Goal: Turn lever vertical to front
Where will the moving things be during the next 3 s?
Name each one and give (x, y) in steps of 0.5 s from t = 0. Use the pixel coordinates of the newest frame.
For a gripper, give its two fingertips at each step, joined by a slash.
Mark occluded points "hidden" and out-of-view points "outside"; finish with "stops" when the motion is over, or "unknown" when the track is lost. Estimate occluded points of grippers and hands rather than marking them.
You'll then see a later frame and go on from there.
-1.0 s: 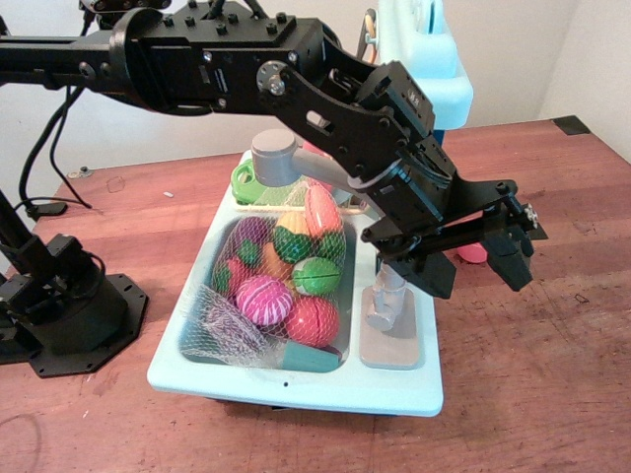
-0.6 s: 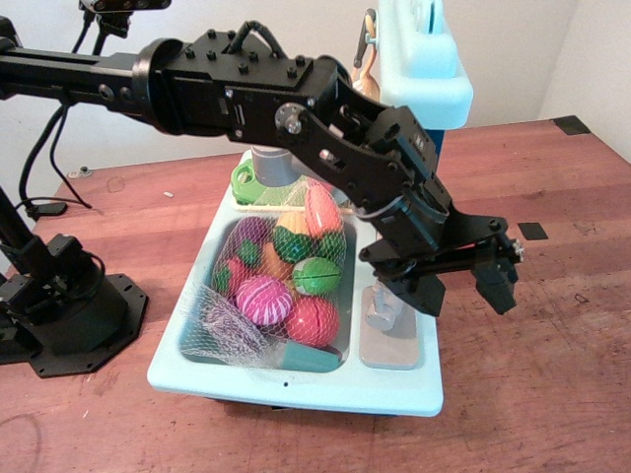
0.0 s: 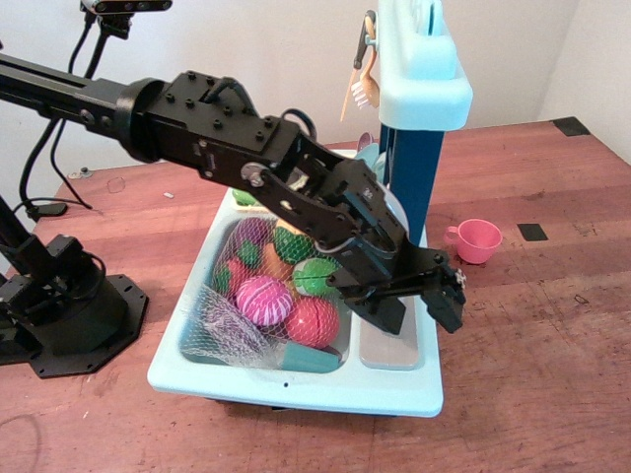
black robot gripper: (397, 331)/(455, 331) (374, 320)/(422, 314) (358, 321)/(404, 314) (259, 306)/(298, 301) (222, 298)/(256, 293) stops

